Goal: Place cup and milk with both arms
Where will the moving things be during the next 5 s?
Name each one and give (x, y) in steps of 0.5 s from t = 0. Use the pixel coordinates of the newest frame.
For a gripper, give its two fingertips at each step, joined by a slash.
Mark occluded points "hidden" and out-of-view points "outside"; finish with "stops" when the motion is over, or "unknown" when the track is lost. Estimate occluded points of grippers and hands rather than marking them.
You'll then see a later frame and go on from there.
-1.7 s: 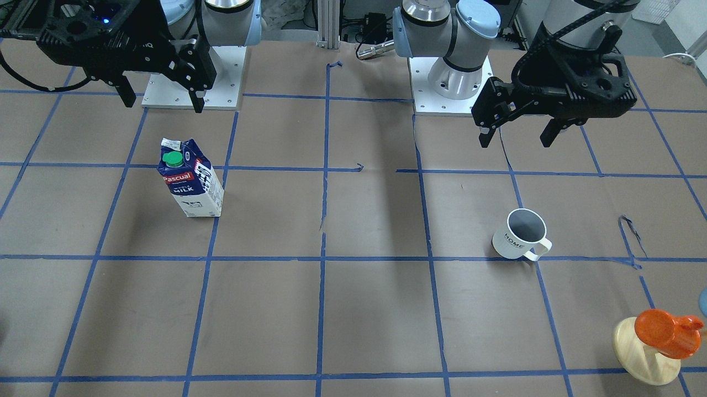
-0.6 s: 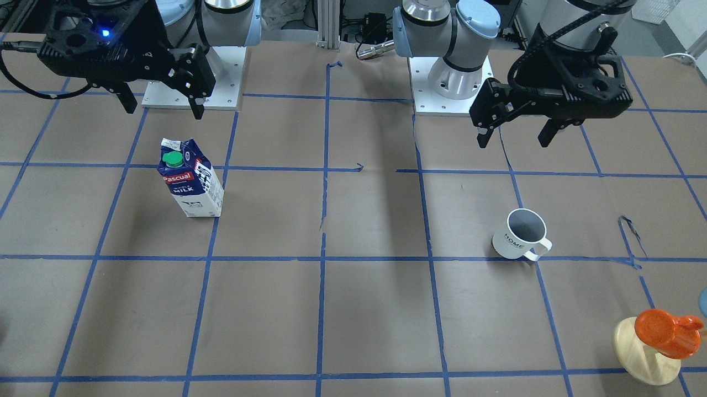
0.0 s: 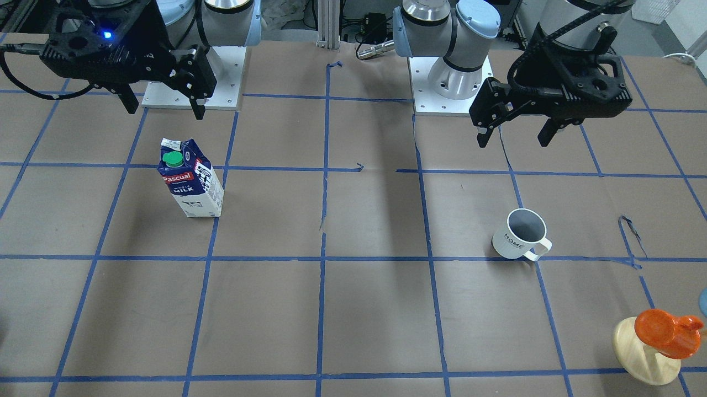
robot's left gripper: (538, 143)/(482, 144) (537, 142)/(482, 143) (537, 142)/(481, 143) (537, 142)/(481, 143) (536, 143)/(481, 144) (535, 143)/(480, 144) (535, 143)/(480, 144) (535, 143)/(480, 144) (536, 143)/(481, 144) (569, 157)/(517, 157) (590, 207)/(546, 205)

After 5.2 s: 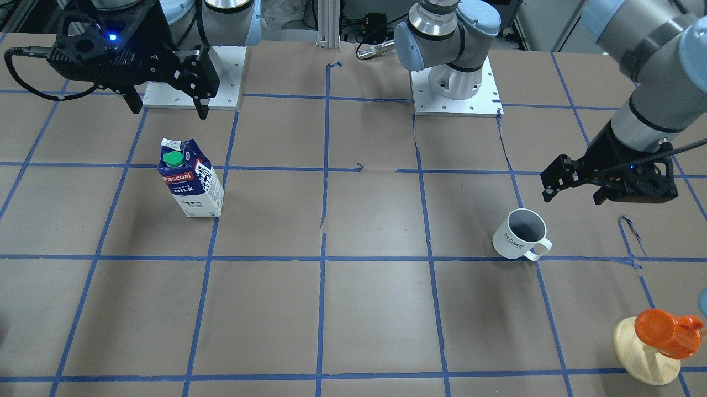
white mug: (520, 235) (518, 234) (515, 233) (513, 233) (451, 249) (384, 278) (327, 305) (326, 307) stops
robot's left gripper: (583, 213)/(541, 211) (564, 223)/(527, 221) (550, 235)/(529, 233) (530, 232)/(529, 232) (476, 242)/(474, 242) (397, 273)/(395, 274) (345, 298)/(343, 298) (346, 301)/(338, 302) (391, 295)/(350, 302) (498, 256)/(446, 259) (538, 169)/(479, 169)
robot's right gripper: (200, 114)/(140, 109) (201, 114)/(141, 109) (201, 114)/(141, 109) (201, 115)/(141, 110) (201, 115)/(141, 110) (202, 115)/(142, 110) (201, 116)/(141, 111) (201, 116)/(141, 111) (200, 118)/(140, 113) (198, 152)/(144, 146) (195, 163)/(147, 159)

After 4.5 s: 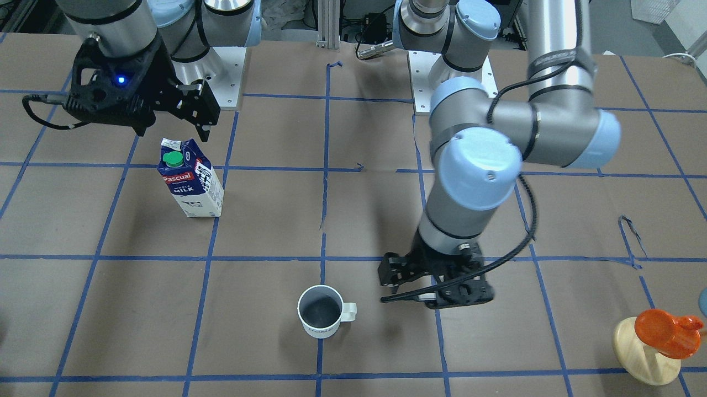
blue and white milk carton: (192, 180) (192, 180) (192, 180) (192, 180) (204, 214) (216, 250) (228, 286) (255, 295) (266, 298) stops
robot's left gripper: (490, 262)/(438, 265) (538, 173)/(480, 173) (534, 160)/(477, 161) stops
robot's right gripper: (199, 149)/(145, 143) (194, 164)/(147, 160) (202, 160)/(158, 157) (196, 161)/(173, 160) (185, 172)/(165, 171) (178, 231)/(157, 230) (221, 265)/(201, 264) (266, 273)/(247, 270) (273, 275)/(252, 273) (280, 271)/(231, 266) (258, 205)/(201, 201)

